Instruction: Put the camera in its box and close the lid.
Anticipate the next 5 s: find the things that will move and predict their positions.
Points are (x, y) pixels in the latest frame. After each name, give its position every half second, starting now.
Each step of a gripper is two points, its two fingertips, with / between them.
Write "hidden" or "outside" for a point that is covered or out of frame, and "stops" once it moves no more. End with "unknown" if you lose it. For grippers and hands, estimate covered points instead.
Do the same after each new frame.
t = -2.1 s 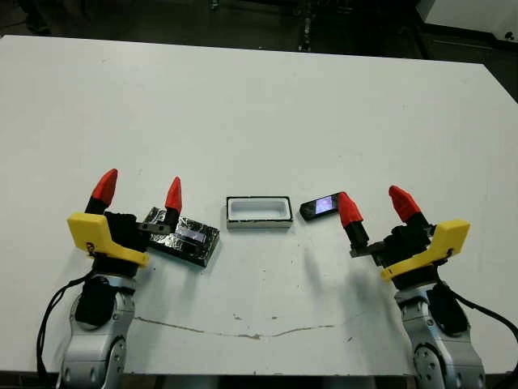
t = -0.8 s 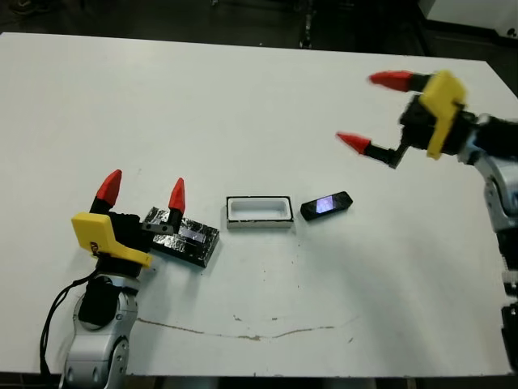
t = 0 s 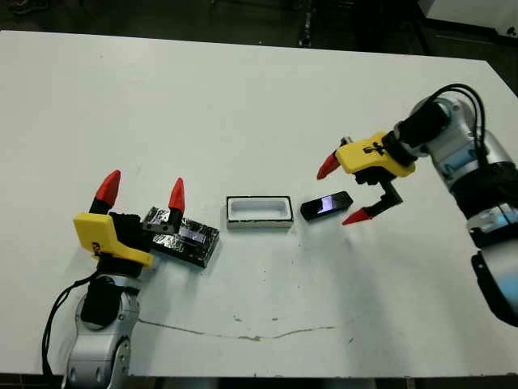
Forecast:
small black camera: (326, 206) (326, 206) (326, 206) (326, 206) (325, 206) (327, 180) (299, 165) (266, 175) (256, 189) (257, 199) (260, 200)
right gripper: (342, 224)/(317, 178) (335, 229)/(312, 186) (330, 225)/(313, 191) (326, 221)/(313, 195) (321, 217)/(313, 199) (319, 190)/(318, 171) (290, 172)/(293, 152) (257, 183)/(260, 162) (247, 197)/(249, 177) (247, 207)/(248, 187) (251, 209)/(252, 189)

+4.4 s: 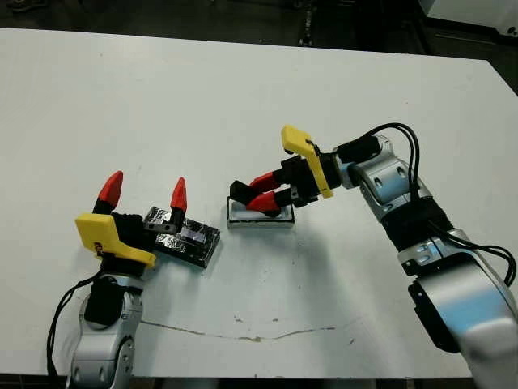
small black camera: (256, 199) (260, 200) (263, 201) (265, 202) (262, 204) (260, 208) stops
left gripper: (121, 171)/(183, 177) (121, 171)/(183, 177) (121, 171)/(182, 177) (121, 171)/(182, 177) (121, 171)/(182, 177) (121, 171)/(183, 177) (117, 166)/(180, 174) (106, 154)/(172, 165) (116, 108)/(176, 158) (174, 140)/(178, 201) (206, 169)/(189, 229)
right gripper: (246, 207)/(248, 186) (250, 209)/(251, 188) (255, 211)/(255, 190) (260, 212)/(260, 192) (269, 214)/(266, 186) (275, 211)/(274, 168) (291, 199)/(299, 157) (319, 183)/(341, 155) (355, 200)/(373, 191) (366, 197)/(373, 193) (368, 196)/(373, 194)

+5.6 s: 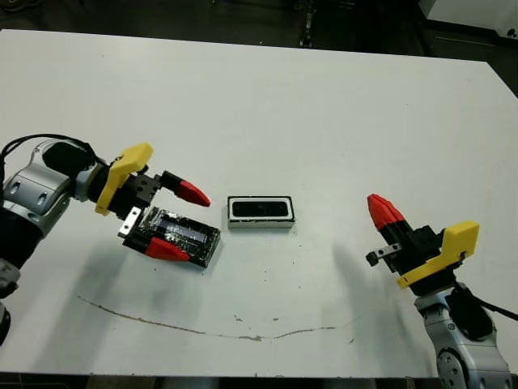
glossy black box lid: (177, 237) (177, 237) (177, 237) (177, 237) (179, 234) (174, 203) (182, 175) (200, 180) (209, 191) (218, 202) (228, 205)
left gripper: (210, 205)/(189, 259) (207, 212)/(185, 262) (203, 214)/(182, 263) (198, 212)/(180, 260) (196, 218)/(186, 255) (187, 186)/(189, 219) (189, 156)/(200, 187) (208, 161)/(218, 192) (219, 174)/(228, 205) (228, 185)/(234, 218) (238, 187)/(244, 220)

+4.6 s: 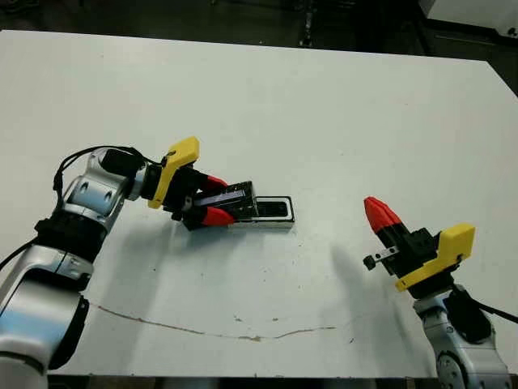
glossy black box lid: (219, 204) (230, 205) (239, 205) (244, 207) (257, 208) (264, 209) (265, 210) (262, 212) stops
left gripper: (230, 187)/(235, 220) (239, 187)/(246, 220) (248, 188)/(255, 221) (253, 190)/(260, 223) (268, 192)/(271, 226) (274, 193)/(278, 226) (288, 192)/(288, 230) (302, 190)/(297, 237) (299, 185)/(299, 234) (270, 165)/(280, 210) (230, 142)/(251, 179)

